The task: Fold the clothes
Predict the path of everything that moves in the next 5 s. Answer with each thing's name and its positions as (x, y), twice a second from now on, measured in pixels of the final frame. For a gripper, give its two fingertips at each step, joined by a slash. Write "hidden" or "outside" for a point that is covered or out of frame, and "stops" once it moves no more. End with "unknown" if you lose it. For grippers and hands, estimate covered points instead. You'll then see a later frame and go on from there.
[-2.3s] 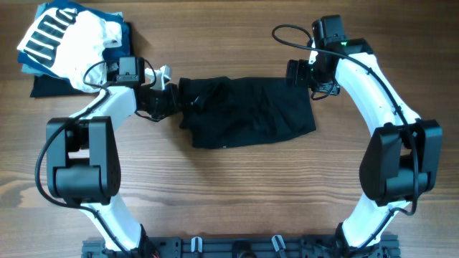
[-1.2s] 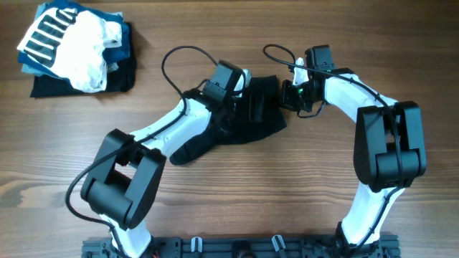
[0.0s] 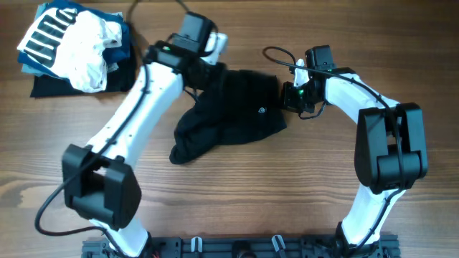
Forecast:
black garment: (229, 113) (211, 112) (204, 113) (205, 112) (206, 112) (209, 108) (211, 107) (210, 107) (206, 110) (214, 111) (233, 112)
robot's left gripper: (219, 81)/(219, 81) (128, 79)/(128, 79) (112, 108)/(148, 97) (179, 165)/(209, 165) (180, 164)/(180, 164) (220, 101)/(220, 101) (131, 96)/(164, 77) (141, 125)/(160, 109) (145, 122)/(145, 122) (156, 81)/(156, 81) (253, 95)/(253, 95)
robot's right gripper: (277, 105)/(279, 106) (261, 97)/(271, 95) (264, 83)/(290, 79) (271, 84)/(299, 81) (271, 84)/(299, 80) (271, 84)/(299, 81) (271, 84)/(299, 81) (271, 84)/(299, 81) (280, 79)/(280, 79) (263, 107)/(263, 107) (308, 67)/(308, 67)

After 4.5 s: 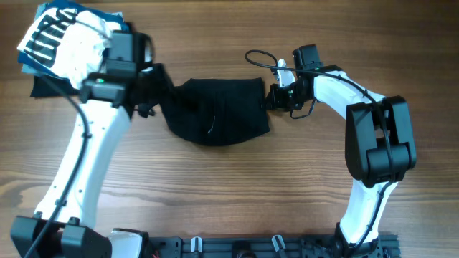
black garment: (214, 111) (233, 112) (228, 111) (227, 111) (228, 111) (228, 110) (228, 110) (225, 111) (200, 112) (190, 109) (182, 106)
robot's left gripper: (156, 81)/(156, 81) (253, 95)/(253, 95) (226, 91)/(260, 94) (130, 87)/(163, 70) (133, 88)/(166, 72) (140, 87)/(173, 72) (142, 89)/(175, 75) (219, 123)/(222, 123) (170, 139)/(199, 135) (181, 90)/(213, 88) (199, 114)/(224, 116)
robot's right gripper: (263, 107)/(263, 107) (308, 67)/(308, 67) (311, 67)/(312, 68) (234, 103)/(250, 102) (284, 116)/(284, 116) (243, 93)/(258, 90) (246, 118)/(260, 116) (285, 48)/(317, 51) (287, 46)/(319, 49) stops

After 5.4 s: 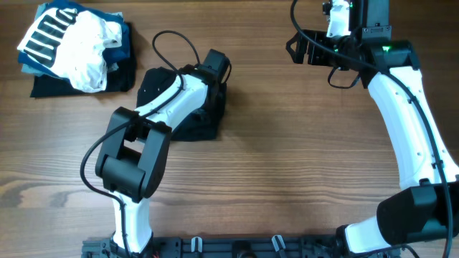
black garment: (182, 105) (167, 83) (108, 32) hidden (43, 17) (63, 30) (71, 36) (70, 40) stops
robot's left gripper: (202, 112)/(219, 115) (209, 116)/(210, 116) outside outside (76, 6)/(83, 13) outside (66, 44)/(98, 33) (44, 19)/(81, 3) stops
robot's right gripper: (288, 45)/(321, 48) (288, 45)/(321, 48) (289, 44)/(322, 48) (289, 41)/(322, 47) (290, 36)/(322, 43) (289, 37)/(321, 45) (289, 37)/(321, 45) (337, 28)/(387, 22) (329, 69)/(377, 58) (309, 139)/(346, 128) (309, 140)/(346, 128)

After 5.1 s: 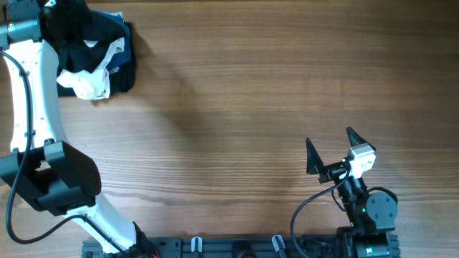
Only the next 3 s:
robot's left gripper: (46, 20)/(83, 5) (58, 63)/(101, 49) (84, 135)/(123, 125) (92, 134)/(131, 128) (107, 141)/(143, 134) stops

